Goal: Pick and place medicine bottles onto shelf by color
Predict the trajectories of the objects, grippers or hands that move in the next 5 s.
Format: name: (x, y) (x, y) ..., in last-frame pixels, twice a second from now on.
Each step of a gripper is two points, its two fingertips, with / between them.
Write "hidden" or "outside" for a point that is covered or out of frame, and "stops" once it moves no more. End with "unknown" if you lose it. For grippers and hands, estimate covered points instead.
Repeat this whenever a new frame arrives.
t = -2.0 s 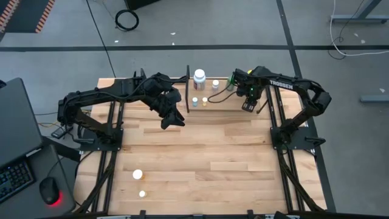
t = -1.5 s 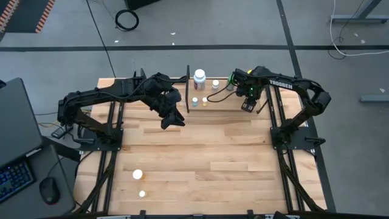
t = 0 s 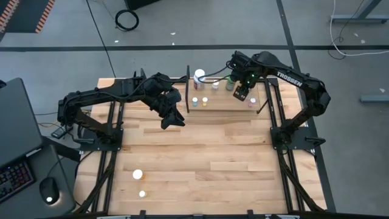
robot's left gripper: (184, 120)/(184, 125) (184, 120)/(185, 125) (184, 120)/(185, 125) (184, 120)/(185, 125) (184, 120)/(185, 125) (184, 120)/(185, 125) (196, 111)/(196, 115) (166, 140)/(170, 144) (159, 158)/(162, 164) (149, 158)/(152, 164) (134, 157)/(137, 166)
robot's right gripper: (240, 94)/(244, 88) (235, 95)/(239, 89) (234, 98)/(239, 92) (230, 102)/(234, 95) (222, 109)/(227, 103) (217, 124)/(222, 118) (223, 133)/(227, 125) (232, 123)/(237, 115) (218, 129)/(222, 121) (224, 138)/(226, 129) (225, 138)/(229, 130)

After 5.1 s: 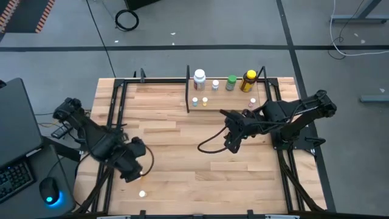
robot's left gripper: (133, 156)/(136, 164) (126, 165)/(130, 172) (131, 169)/(139, 176) (131, 169)/(142, 177) (131, 169)/(143, 176) (132, 170)/(144, 177) (131, 171)/(143, 179) (132, 171)/(143, 178) (136, 174)/(143, 179) (144, 170)/(151, 175) (161, 152)/(167, 157)
robot's right gripper: (225, 138)/(229, 130) (227, 145)/(232, 139) (228, 150)/(234, 143) (229, 149)/(234, 142) (230, 148)/(235, 141) (230, 149)/(235, 142) (230, 149)/(235, 142) (230, 149)/(235, 142) (230, 149)/(235, 142) (230, 150)/(236, 143) (235, 155)/(240, 148)

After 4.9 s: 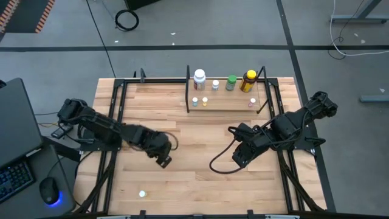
orange bottle with white cap: hidden (174, 144) hidden hidden hidden hidden hidden (198, 142) stops
robot's left gripper: (158, 155)/(164, 161) (168, 141)/(173, 146) (185, 133)/(188, 141) (198, 134)/(200, 141) (196, 136)/(198, 144) (193, 135)/(196, 146) (189, 126)/(191, 138) (162, 129)/(166, 141) (146, 141)/(154, 149) (144, 146)/(152, 155) (143, 149)/(151, 158)
robot's right gripper: (234, 154)/(239, 147) (239, 158)/(245, 151) (244, 158)/(250, 152) (258, 170)/(265, 164) (258, 169)/(265, 163) (257, 168)/(264, 162) (252, 161)/(258, 154) (233, 148)/(237, 139) (214, 143)/(217, 135) (194, 143)/(199, 133) (195, 144)/(203, 132)

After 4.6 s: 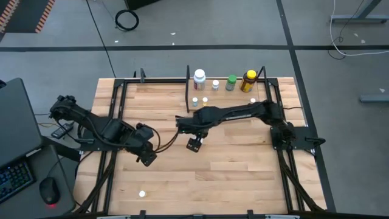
robot's right gripper: (195, 143)/(200, 132) (195, 145)/(203, 132) (196, 147)/(204, 137) (194, 147)/(202, 138) (197, 147)/(203, 139) (199, 146)/(204, 140) (204, 143)/(209, 136) (207, 123)/(213, 116) (212, 113)/(218, 107) (216, 103)/(222, 96) (217, 106)/(223, 100)

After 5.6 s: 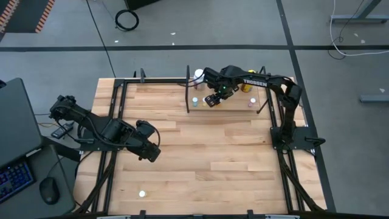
robot's left gripper: (148, 142)/(157, 149) (148, 142)/(157, 150) (148, 142)/(157, 150) (148, 142)/(157, 150) (148, 143)/(157, 150) (137, 162)/(145, 170) (134, 176)/(142, 183) (145, 183)/(150, 190) (157, 175)/(162, 179) (169, 172)/(171, 176) (144, 194)/(145, 200)
robot's right gripper: (216, 103)/(222, 99) (215, 104)/(222, 99) (213, 102)/(221, 98) (214, 98)/(222, 93) (213, 98)/(221, 92) (212, 115)/(219, 108) (205, 135)/(212, 127) (202, 157)/(209, 148) (214, 179)/(220, 168) (219, 190)/(227, 181) (223, 193)/(232, 184)

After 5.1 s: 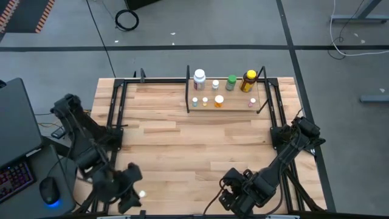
robot's left gripper: (139, 200)/(141, 206) (133, 208)/(134, 214) (137, 196)/(137, 204) (139, 191)/(139, 206) (141, 189)/(143, 203) (144, 188)/(145, 199) stops

